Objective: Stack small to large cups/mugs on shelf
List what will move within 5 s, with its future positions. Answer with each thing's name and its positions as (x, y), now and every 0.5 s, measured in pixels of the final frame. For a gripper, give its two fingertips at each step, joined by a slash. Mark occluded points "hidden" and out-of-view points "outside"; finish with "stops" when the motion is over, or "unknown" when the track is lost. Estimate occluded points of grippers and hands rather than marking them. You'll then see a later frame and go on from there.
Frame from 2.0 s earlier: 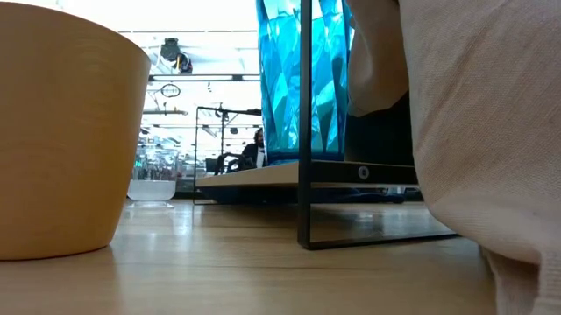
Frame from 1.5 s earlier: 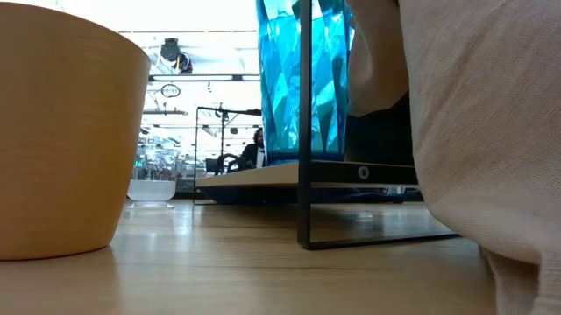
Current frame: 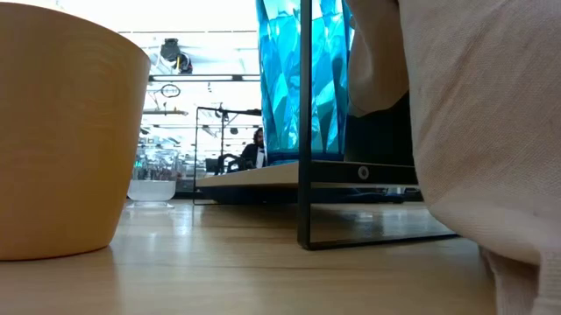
white ribbed cup: hidden hidden (233, 4) (241, 13) (253, 12) (266, 26) (263, 54) (259, 55) (251, 74) (241, 99) (247, 108)
black robot gripper: outside outside (254, 0)/(219, 13) (261, 16)/(223, 31) (274, 15)/(236, 29) (281, 31)/(248, 45) (273, 65)/(245, 83) (267, 65)/(241, 87) (256, 85)/(231, 107) (244, 115)/(221, 129) (250, 121)/(227, 141)

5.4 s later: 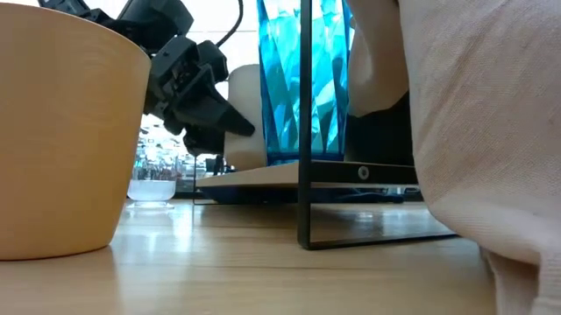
white ribbed cup: (252, 118) (254, 120) (263, 133) (271, 143) (272, 142) (266, 140) (266, 142) (267, 143) (268, 144) (268, 146) (270, 148)
black robot gripper: (254, 132)/(231, 153) (258, 136)/(234, 156) (258, 140)/(235, 157) (255, 143)/(235, 160) (251, 142)/(236, 168) (235, 137)/(228, 170) (231, 143)/(229, 170) (223, 142)/(226, 163) (219, 120)/(224, 128) (241, 97)/(245, 104) (250, 109)/(255, 116)

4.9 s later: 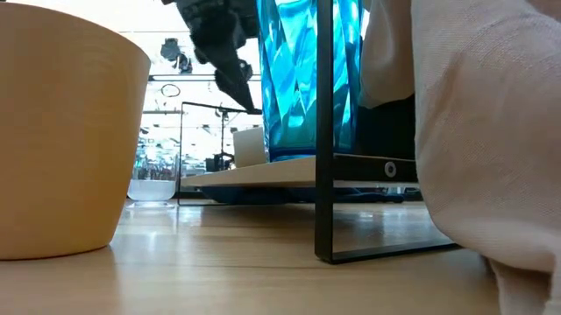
white ribbed cup: (269, 148) (274, 149) (274, 150) (275, 150) (277, 150) (278, 150) (279, 149) (272, 115) (263, 74) (250, 37) (225, 52)
black robot gripper: (249, 105)/(254, 112) (256, 125)/(260, 132) (264, 130)/(263, 136) (268, 137)/(261, 142) (267, 148)/(256, 151) (267, 150)/(257, 154) (267, 151)/(258, 158) (264, 116)/(250, 131) (260, 73)/(240, 97) (250, 37)/(224, 71) (217, 65)/(197, 96)

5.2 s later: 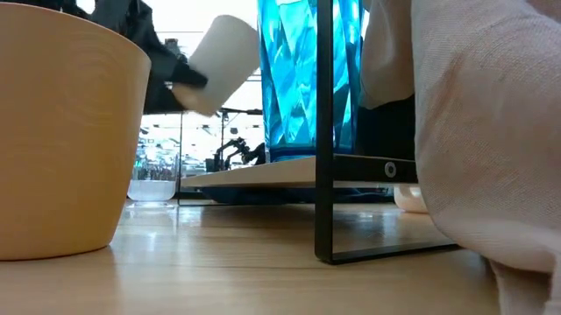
white ribbed cup: (217, 66) (219, 90) (259, 113) (254, 111) (252, 111) (247, 111) (244, 112) (243, 114) (244, 116) stops
yellow cup: (53, 134) (53, 134) (53, 134) (53, 134) (53, 134) (53, 134) (53, 134) (53, 134) (46, 133) (41, 133) (41, 133)
black robot gripper: (207, 83)/(188, 110) (205, 108)/(191, 136) (255, 137)/(237, 165) (259, 144)/(237, 169) (258, 144)/(236, 169) (257, 147)/(232, 170) (256, 147)/(230, 171) (257, 144)/(227, 171) (244, 149)/(224, 169) (221, 137)/(209, 148) (197, 108)/(185, 115)

